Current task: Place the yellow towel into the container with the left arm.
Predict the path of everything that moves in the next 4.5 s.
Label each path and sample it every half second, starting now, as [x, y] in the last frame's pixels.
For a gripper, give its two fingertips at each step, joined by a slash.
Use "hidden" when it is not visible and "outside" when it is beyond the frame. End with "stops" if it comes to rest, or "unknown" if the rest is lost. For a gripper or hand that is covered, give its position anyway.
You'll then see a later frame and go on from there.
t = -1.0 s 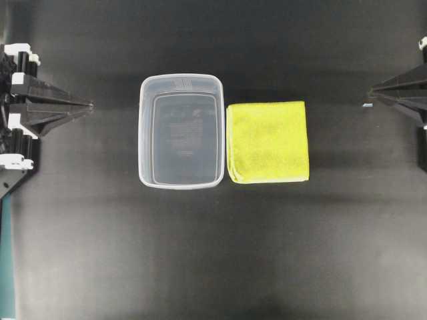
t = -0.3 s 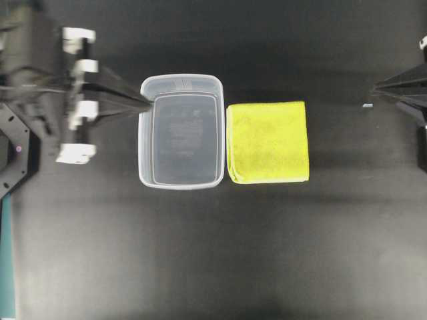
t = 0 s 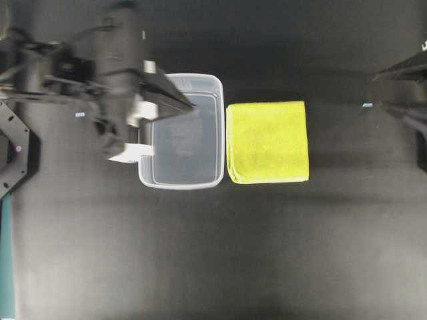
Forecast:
yellow towel: [268, 142] [268, 142] [268, 142] [268, 143] [254, 135] [229, 119] [196, 113] [183, 113] [185, 124] [185, 135]
robot's left gripper: [196, 98]/[196, 107] [260, 76]/[266, 125] [278, 106]/[277, 148] [267, 117]/[266, 153] [273, 133]/[273, 139] [237, 97]/[237, 106] [172, 92]/[172, 100] [176, 98]/[176, 105] [179, 93]/[179, 129] unknown
robot's right gripper: [386, 109]/[381, 68] [419, 112]/[409, 55] [417, 113]/[407, 57] [411, 111]/[400, 58] [410, 110]/[400, 57] [413, 111]/[402, 58] stops

